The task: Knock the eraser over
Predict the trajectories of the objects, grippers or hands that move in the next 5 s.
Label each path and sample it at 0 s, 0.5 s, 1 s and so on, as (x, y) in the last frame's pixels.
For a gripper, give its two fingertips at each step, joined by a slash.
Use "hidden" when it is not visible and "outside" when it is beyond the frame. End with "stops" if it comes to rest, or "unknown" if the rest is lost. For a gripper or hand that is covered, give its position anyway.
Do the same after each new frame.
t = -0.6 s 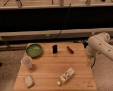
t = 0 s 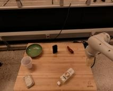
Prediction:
robot's right gripper: (86, 65)/(83, 52) (86, 65)/(83, 52) (86, 64)/(83, 52) (83, 62)/(80, 50) (80, 60)/(77, 49) (77, 59)/(74, 48) (74, 59)/(71, 48) (72, 58)/(69, 47) (69, 57)/(67, 47) (66, 54)/(65, 50) (62, 51)/(61, 50)

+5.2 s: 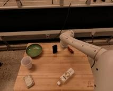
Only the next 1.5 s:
black rectangular eraser: (55, 49) (54, 48) (53, 48) (53, 47)
robot's right gripper: (60, 50)/(60, 49) (56, 49)/(56, 49) (54, 48)/(54, 48) (52, 48)/(51, 47)

